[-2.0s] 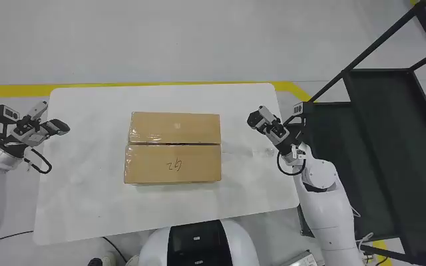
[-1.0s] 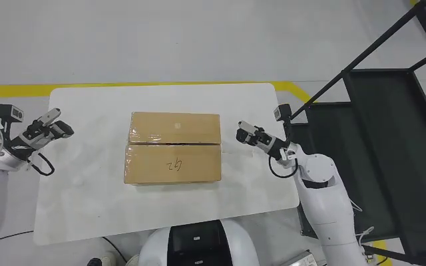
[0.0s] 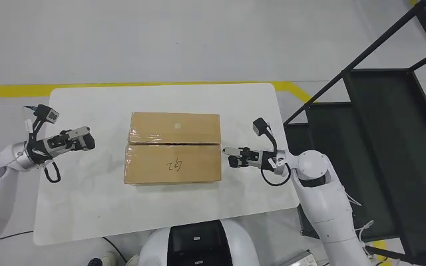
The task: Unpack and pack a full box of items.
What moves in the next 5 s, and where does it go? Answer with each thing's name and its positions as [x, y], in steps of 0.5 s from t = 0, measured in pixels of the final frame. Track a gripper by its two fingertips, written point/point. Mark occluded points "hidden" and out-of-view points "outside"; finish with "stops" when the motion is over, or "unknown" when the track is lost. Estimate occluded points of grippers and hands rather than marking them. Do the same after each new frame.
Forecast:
robot's left gripper: [96, 138]/[86, 129] [122, 146]/[109, 136] [126, 142]/[113, 131] [126, 142]/[113, 131] [126, 142]/[113, 131] [125, 142]/[112, 131] [124, 150]/[111, 138] [136, 145]/[124, 131] [141, 124]/[123, 108] [147, 96]/[132, 72] [147, 96]/[132, 73]
robot's right gripper: [224, 150]/[229, 159] [222, 153]/[227, 162] [222, 148]/[224, 155] [221, 146]/[223, 150] [217, 151]/[216, 154] [220, 179]/[213, 177] [202, 206]/[207, 202] [203, 201]/[208, 197] [206, 197]/[211, 195] [207, 209]/[212, 203] [207, 210]/[212, 204]

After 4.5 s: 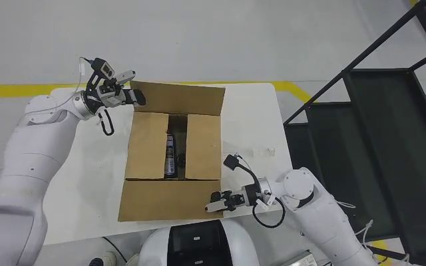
robot's left gripper: [147, 96]/[132, 72] [147, 96]/[132, 73] [144, 86]/[131, 61] [141, 101]/[144, 77] [138, 110]/[147, 87] [129, 90]/[116, 63] [115, 109]/[87, 82] [120, 124]/[86, 96] [119, 122]/[89, 93] [92, 113]/[53, 84] [86, 109]/[35, 80]
robot's right gripper: [207, 209]/[212, 203] [207, 210]/[212, 204] [198, 224]/[207, 217] [190, 225]/[204, 212] [187, 220]/[203, 203] [187, 218]/[199, 203] [165, 182]/[185, 173] [156, 173]/[181, 170] [152, 174]/[176, 169] [125, 183]/[151, 174] [94, 215]/[121, 189]

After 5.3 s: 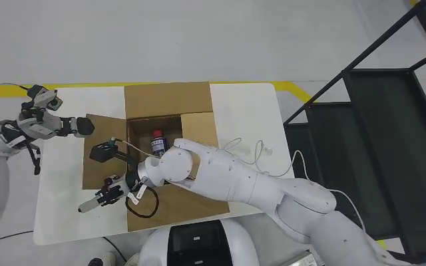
robot's left gripper: [95, 124]/[52, 90] [107, 148]/[93, 112] [115, 144]/[102, 110] [119, 124]/[106, 91] [170, 132]/[180, 110] [172, 131]/[184, 110] [181, 126]/[198, 113] [199, 115]/[211, 106] [223, 116]/[235, 112] [193, 118]/[200, 111] [132, 111]/[125, 99]
robot's right gripper: [79, 212]/[109, 188] [87, 198]/[117, 175] [149, 185]/[170, 165] [177, 172]/[197, 161] [199, 168]/[216, 163] [199, 168]/[216, 163] [189, 179]/[205, 171] [175, 199]/[194, 182] [189, 174]/[215, 167] [219, 161]/[245, 171] [217, 156]/[242, 168]

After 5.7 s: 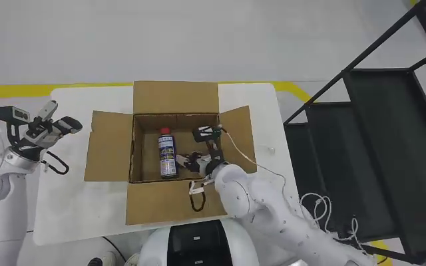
spray can with red cap: [167, 154] [167, 154] [167, 154] [167, 153] [168, 153] [166, 152] [163, 147] [172, 137] [193, 132] [222, 120] [258, 105]
dark round disc: [182, 162] hidden hidden hidden hidden hidden hidden hidden [183, 169] [181, 170] [176, 173]
robot's right gripper: [174, 159]/[213, 150] [162, 154]/[200, 141] [160, 154]/[197, 140] [148, 159]/[182, 142] [148, 160]/[183, 147] [153, 158]/[178, 149] [152, 151]/[169, 145] [162, 136]/[182, 130] [191, 130]/[209, 125] [191, 129]/[210, 125] [247, 105]/[266, 105]

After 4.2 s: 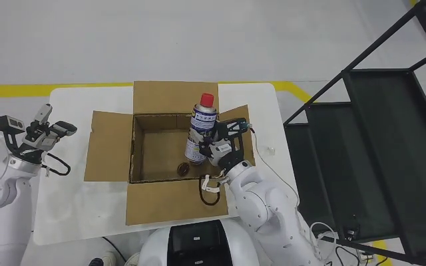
spray can with red cap: [201, 130] [237, 114] [280, 108] [300, 118] [292, 122] [282, 122] [276, 121] [274, 121] [274, 124] stops
robot's right gripper: [191, 130]/[209, 125] [200, 120]/[218, 117] [281, 104]/[300, 107] [290, 117]/[307, 123] [290, 117]/[307, 123] [276, 120]/[292, 123] [267, 117]/[283, 119] [266, 118]/[281, 120] [256, 124]/[289, 128] [262, 129]/[299, 132] [280, 130]/[323, 134]

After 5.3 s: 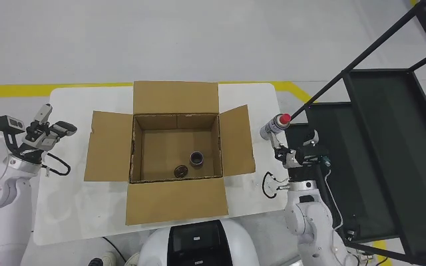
short metal cylinder: [196, 158] [196, 158] [196, 158] [196, 158] hidden hidden hidden hidden hidden [184, 145] [186, 148]
robot's right gripper: [268, 133]/[311, 130] [208, 165]/[246, 134] [183, 171]/[218, 139] [183, 171]/[218, 139] [167, 173]/[193, 136] [181, 171]/[206, 142] [182, 174]/[206, 147] [185, 171]/[203, 151] [187, 161]/[196, 151] [179, 151]/[189, 138] [182, 154]/[191, 140]

